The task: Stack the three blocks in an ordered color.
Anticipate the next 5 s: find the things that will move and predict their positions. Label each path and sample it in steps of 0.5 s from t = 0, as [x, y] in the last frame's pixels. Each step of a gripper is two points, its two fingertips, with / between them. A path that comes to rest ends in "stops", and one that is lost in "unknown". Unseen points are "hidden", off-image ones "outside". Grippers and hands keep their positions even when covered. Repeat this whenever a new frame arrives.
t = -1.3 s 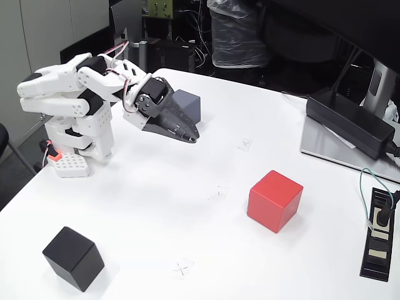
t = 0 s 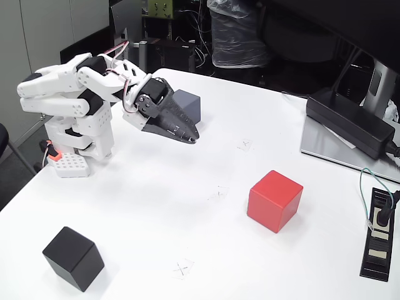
gray cube: [181, 111] [181, 111] [181, 111] [181, 111] [181, 111] [181, 111] [181, 111] [181, 111] [181, 111] [182, 110] [193, 106]
gripper: [198, 142]/[199, 141] [198, 145]/[214, 126] [195, 93]/[214, 48] [172, 66]/[193, 28] [179, 96]/[211, 75] [173, 101]/[195, 86] [179, 112]/[201, 99] [179, 112]/[202, 100] [172, 107]/[190, 94] [176, 114]/[195, 100] [177, 114]/[192, 102]

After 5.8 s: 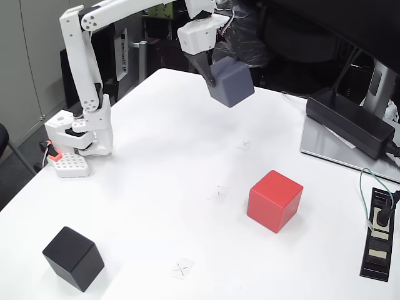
gray cube: [230, 81] [261, 114] [273, 140] [280, 161] [280, 164] [282, 168] [289, 170] stops
gripper: [216, 88]/[241, 74] [244, 118]/[276, 106] [255, 143]/[291, 133] [260, 163]/[299, 154] [259, 166]/[299, 157] [259, 165]/[310, 154] [253, 176]/[313, 166] [195, 174]/[266, 165] [78, 195]/[137, 204] [27, 208]/[74, 223] [38, 245]/[81, 268]

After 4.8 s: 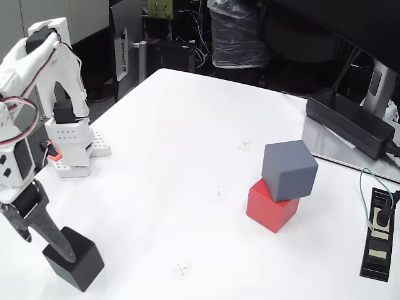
black cube: [74, 259] [81, 262] [81, 262] [80, 262] [78, 264] [120, 215] [162, 166] [250, 61] [288, 45] [325, 71] [323, 111]
gripper: [30, 240]/[72, 262] [56, 246]/[104, 267] [60, 242]/[108, 260] [62, 255]/[103, 272] [62, 260]/[96, 274] [76, 215]/[118, 220] [137, 171]/[193, 158] [224, 80]/[269, 49] [265, 60]/[295, 31] [317, 84]/[334, 53] [315, 124]/[330, 94]

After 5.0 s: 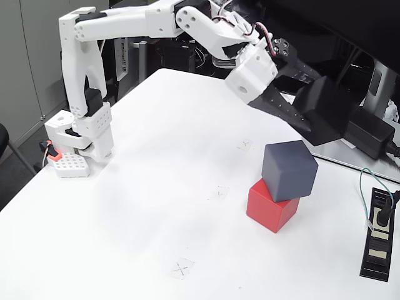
black cube: [323, 111] [302, 134] [305, 138] [300, 127] [292, 117] [291, 129] [290, 137] [292, 140] stops
gripper: [315, 124]/[330, 94] [295, 149]/[312, 118] [300, 155]/[317, 122] [292, 143]/[307, 113] [288, 128]/[298, 103] [287, 153]/[297, 126] [285, 153]/[298, 120] [279, 157]/[297, 117] [254, 126]/[283, 88] [219, 31]/outside [217, 37]/outside

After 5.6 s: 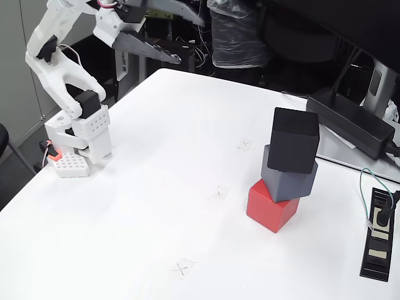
gripper: [185, 63]/[203, 34] [186, 97]/[186, 97] [192, 116]/[192, 116] [198, 137]/[198, 137] [200, 135]/[200, 135] [200, 135]/[200, 135] [204, 132]/[204, 132] stops

